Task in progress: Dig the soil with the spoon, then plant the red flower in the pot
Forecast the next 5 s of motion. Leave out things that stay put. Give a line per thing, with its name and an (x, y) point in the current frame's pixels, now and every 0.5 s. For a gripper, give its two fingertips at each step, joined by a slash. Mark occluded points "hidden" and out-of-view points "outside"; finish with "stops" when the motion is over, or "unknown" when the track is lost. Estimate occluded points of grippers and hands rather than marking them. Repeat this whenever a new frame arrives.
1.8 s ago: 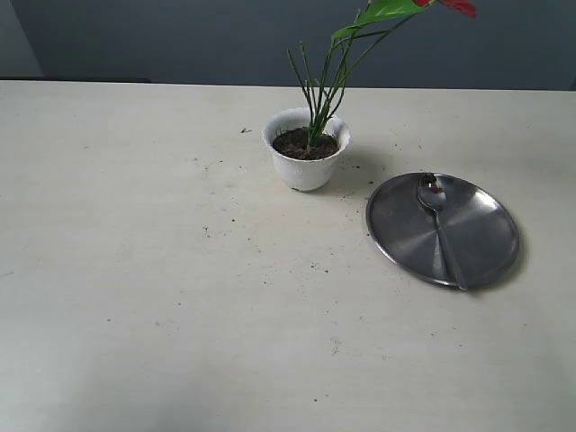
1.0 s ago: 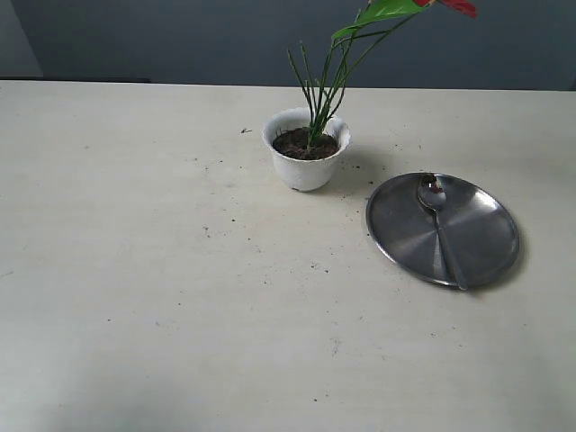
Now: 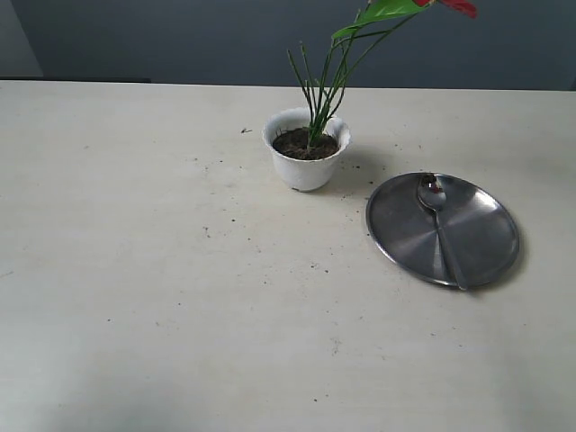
right gripper: outside outside (544, 310)/(565, 427) (557, 305)/(567, 414) (573, 300)/(570, 397) outside outside outside outside outside outside

